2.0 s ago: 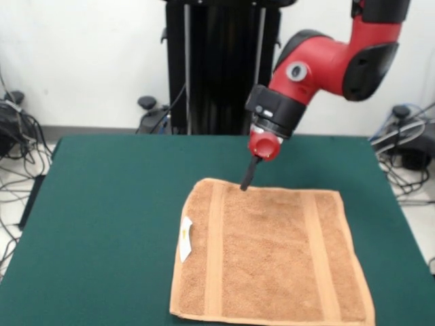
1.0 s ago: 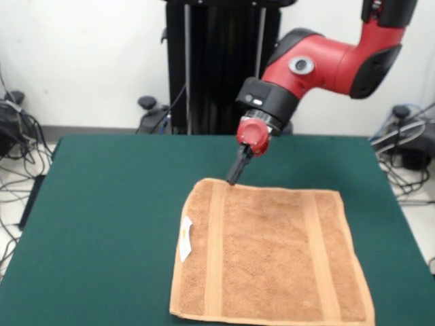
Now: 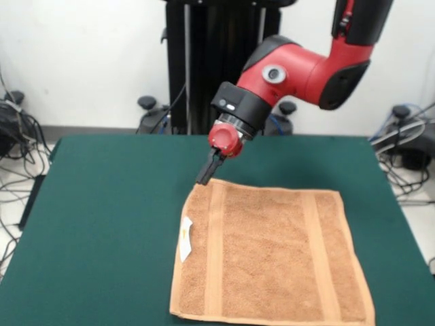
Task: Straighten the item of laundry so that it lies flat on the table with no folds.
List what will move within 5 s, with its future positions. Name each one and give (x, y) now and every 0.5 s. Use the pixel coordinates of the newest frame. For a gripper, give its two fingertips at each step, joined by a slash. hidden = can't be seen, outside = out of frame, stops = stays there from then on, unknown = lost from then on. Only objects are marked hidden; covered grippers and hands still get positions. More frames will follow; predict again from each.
gripper: (203, 184)/(200, 184) (211, 186)/(208, 185) (224, 182)/(222, 182) (229, 165)/(228, 166) (221, 167)/(221, 169) (209, 170)/(209, 173) (212, 177)/(212, 180) (216, 178)/(216, 180) (225, 182)/(224, 184) (226, 185)/(225, 187) (224, 187)/(224, 189)

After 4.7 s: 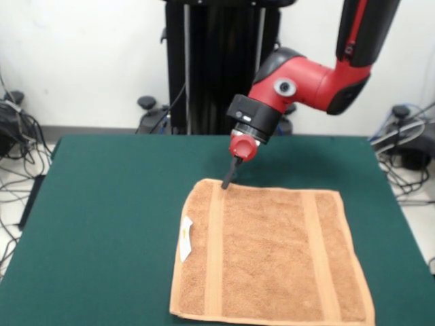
gripper: (225, 185)/(225, 188) (223, 188)/(223, 190) (220, 192)/(221, 194) (218, 194)/(218, 196) (216, 196)/(216, 197) (216, 196)/(216, 198) (214, 196)/(215, 198) (207, 195)/(207, 197) (194, 184)/(193, 186) (189, 178)/(188, 180) (188, 178)/(188, 179)

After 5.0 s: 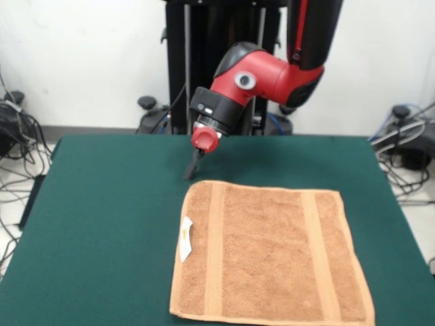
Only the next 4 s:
gripper: (189, 178)/(188, 179) (206, 178)/(203, 179) (227, 157)/(216, 159) (258, 122)/(243, 125) (254, 114)/(239, 117) (250, 114)/(234, 117) (240, 115)/(240, 115) (247, 118)/(247, 118) (269, 122)/(253, 125)

